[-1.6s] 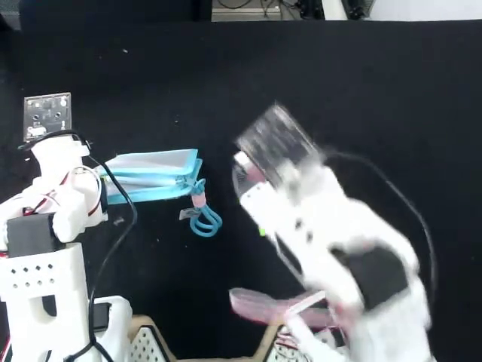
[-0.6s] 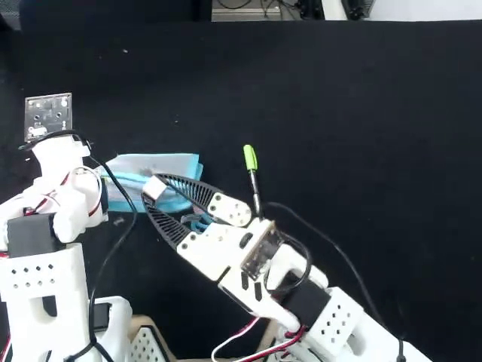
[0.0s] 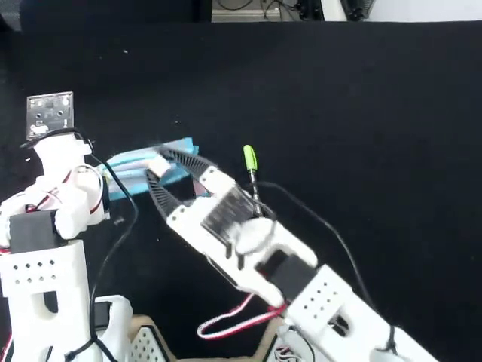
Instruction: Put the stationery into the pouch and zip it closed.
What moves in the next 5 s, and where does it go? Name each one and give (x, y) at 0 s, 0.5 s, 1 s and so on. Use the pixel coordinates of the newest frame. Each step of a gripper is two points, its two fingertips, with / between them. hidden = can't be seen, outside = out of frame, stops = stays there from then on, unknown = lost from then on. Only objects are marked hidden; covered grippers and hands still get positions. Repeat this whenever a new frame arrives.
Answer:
pink and white eraser: (157, 168) (148, 177) (140, 186) (136, 185) (139, 178) (138, 179) (134, 181) stops
green and black pen: (255, 190) (255, 190) (255, 190) (255, 190) (255, 190) hidden (255, 190) (255, 190) hidden (310, 195) (314, 196)
right gripper: (147, 170)/(158, 149) (159, 177)/(174, 152) (172, 183)/(190, 155) (180, 180)/(194, 159) (186, 166)/(193, 157) (198, 157)/(216, 140) (253, 144)/(323, 124) (252, 173)/(301, 162) (261, 176)/(287, 168) (279, 181)/(291, 174) (287, 186)/(297, 178)

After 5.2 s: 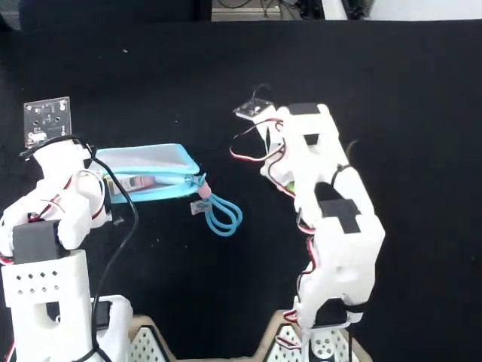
green and black pen: (316, 198) (325, 198) (274, 161) (252, 189) (193, 191) (172, 190) (177, 174) (174, 172) (166, 175) (170, 174) (173, 173)
right gripper: (286, 188)/(296, 179) (300, 190)/(309, 181) (263, 153)/(276, 143) (251, 190)/(275, 173) (189, 194)/(210, 176) (164, 196)/(182, 178) (168, 175)/(186, 158) (165, 176)/(185, 157) (159, 186)/(181, 161) (163, 186)/(184, 164) (190, 189)/(204, 174)

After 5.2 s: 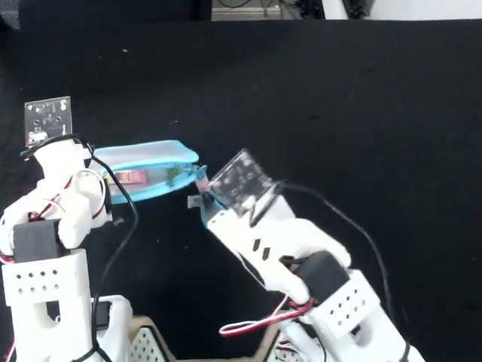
right gripper: (202, 192)/(213, 179) (199, 189)/(210, 178) (195, 187)/(206, 176) (194, 186)/(204, 175) (199, 187)/(209, 177) (192, 194)/(205, 181) (191, 190)/(207, 170) (193, 192)/(207, 170) (197, 194)/(210, 168) (194, 198)/(206, 170) (192, 187)/(205, 166)

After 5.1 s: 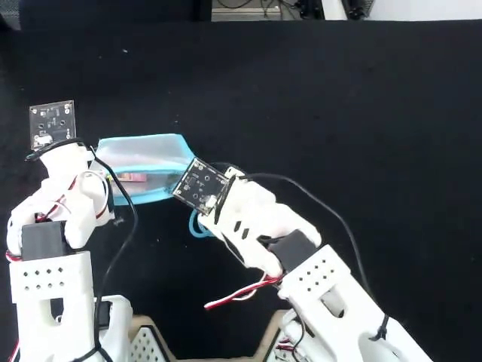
blue mesh zipper pouch: (145, 168) (145, 168) (144, 162) (144, 157) (142, 156) (139, 156) (138, 157) (155, 162) (188, 181) (222, 207) (222, 207)
pink and white eraser: (130, 177) (130, 177) (131, 172) (133, 166) (133, 163) (132, 161) (133, 161) (158, 172) (192, 198) (220, 226) (220, 226)
green and black pen: (172, 180) (172, 180) (169, 167) (163, 158) (160, 156) (161, 153) (163, 152) hidden hidden (210, 189) (210, 189)
left gripper: (105, 176)/(109, 178) (105, 176)/(109, 178) (106, 174)/(110, 176) (108, 170)/(113, 172) (102, 166)/(107, 168) (91, 164)/(96, 166) (81, 165)/(87, 167) (63, 173)/(86, 175) (57, 184)/(89, 185) (75, 192)/(104, 193) (104, 196)/(127, 197)
right gripper: (192, 185)/(205, 165) (193, 181)/(201, 170) (191, 167)/(198, 160) (190, 155)/(197, 147) (190, 147)/(197, 138) (189, 138)/(196, 130) (189, 130)/(196, 122) (189, 126)/(196, 118) (191, 125)/(198, 116) (226, 146)/(236, 134) (277, 180)/(293, 167)

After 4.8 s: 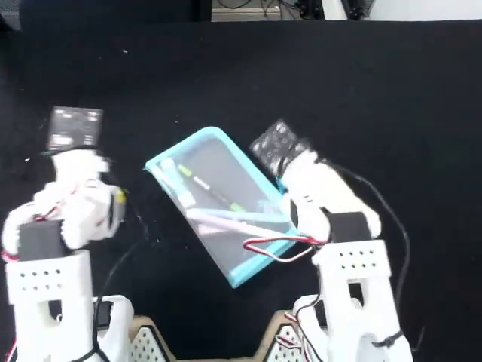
left gripper: (93, 192)/(120, 192) (119, 202)/(136, 203) (139, 211)/(148, 212) (139, 212)/(148, 213) (139, 212)/(148, 213) (139, 212)/(148, 213) (139, 212)/(148, 213) (139, 212)/(148, 213) (136, 212)/(144, 213) (132, 212)/(140, 213) (129, 212)/(136, 213)
right gripper: (276, 175)/(290, 160) (280, 188)/(297, 177) (284, 201)/(303, 192) (288, 206)/(301, 198) (291, 203)/(300, 196) (285, 187)/(295, 180) (264, 159)/(274, 152) (280, 189)/(295, 175) (276, 208)/(287, 192) (273, 227)/(279, 208) (270, 241)/(273, 218)

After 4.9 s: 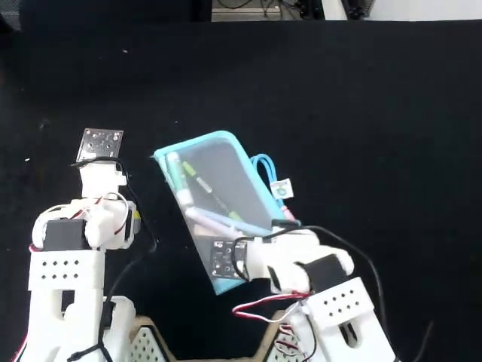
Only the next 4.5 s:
blue mesh zipper pouch: (224, 211) (224, 211) (224, 211) (223, 211) (220, 209) (219, 205) (220, 198) (228, 171) (221, 144) (181, 168)
pink and white eraser: (215, 231) (215, 231) (215, 231) (214, 230) (211, 228) (208, 220) (205, 205) (207, 165) (209, 142) (178, 168)
green and black pen: (212, 192) (211, 193) (211, 193) (210, 193) (207, 191) (208, 186) (216, 179) (235, 168) (236, 155) (204, 179)
left gripper: (129, 212)/(136, 213) (129, 212)/(136, 213) (129, 212)/(136, 213) (129, 212)/(136, 213) (129, 212)/(136, 213) (129, 212)/(136, 213) (129, 212)/(136, 213) (129, 212)/(136, 213) (129, 212)/(136, 213) (116, 200)/(134, 205)
right gripper: (270, 243)/(273, 222) (270, 235)/(276, 205) (285, 250)/(297, 211) (278, 259)/(286, 222) (269, 243)/(276, 216) (264, 227)/(269, 216) (261, 217)/(266, 207) (261, 182)/(267, 174) (249, 157)/(255, 149) (217, 181)/(224, 173)

